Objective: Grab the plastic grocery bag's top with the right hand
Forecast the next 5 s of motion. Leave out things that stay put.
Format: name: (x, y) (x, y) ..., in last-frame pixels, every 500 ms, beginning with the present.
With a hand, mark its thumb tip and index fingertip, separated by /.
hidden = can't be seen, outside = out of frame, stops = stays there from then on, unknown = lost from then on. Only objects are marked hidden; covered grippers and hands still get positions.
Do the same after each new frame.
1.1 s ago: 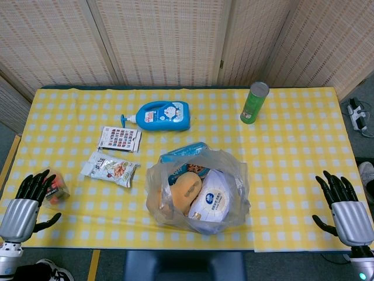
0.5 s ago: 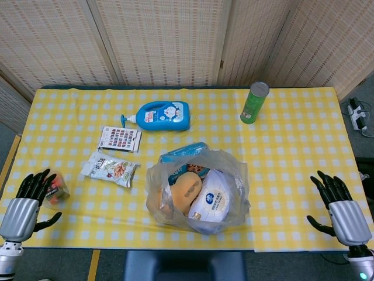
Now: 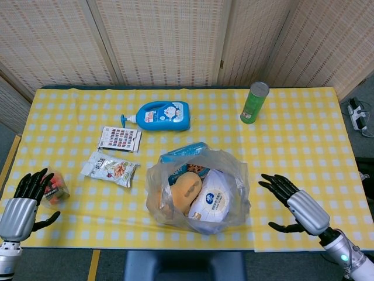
left robot hand: (60, 212)/(54, 173) (57, 211)/(51, 172) (56, 211)/(49, 172) (54, 210)/(47, 172) (54, 211)/(45, 172) (53, 211)/(44, 172) (51, 211)/(42, 172) stops
right robot hand: (269, 223)/(258, 182) (252, 225)/(236, 186) (236, 228)/(220, 186) (220, 231)/(199, 190) (212, 229)/(189, 192) (200, 227)/(177, 190) (195, 227)/(170, 190) (188, 227)/(162, 190) (179, 227)/(155, 188) (172, 235)/(146, 196) (169, 236)/(143, 194)

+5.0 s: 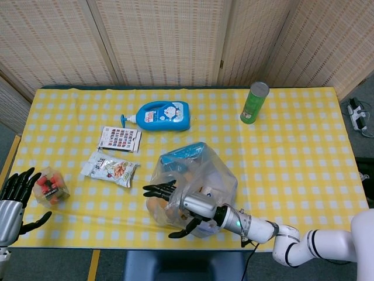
translucent plastic grocery bag: (192, 190) (192, 190) (192, 190) (192, 190) (192, 190) (191, 189) (192, 189) (192, 189) (192, 188) (189, 182) (189, 168)
right robot hand: (169, 236)/(143, 194) (165, 234)/(140, 190) (165, 235)/(138, 193) (161, 239)/(134, 198) (159, 234)/(136, 185) (162, 212)/(138, 176) (167, 192)/(144, 176) (173, 176)/(165, 179) (176, 158)/(185, 174) (173, 149)/(184, 169) (170, 129)/(179, 154)

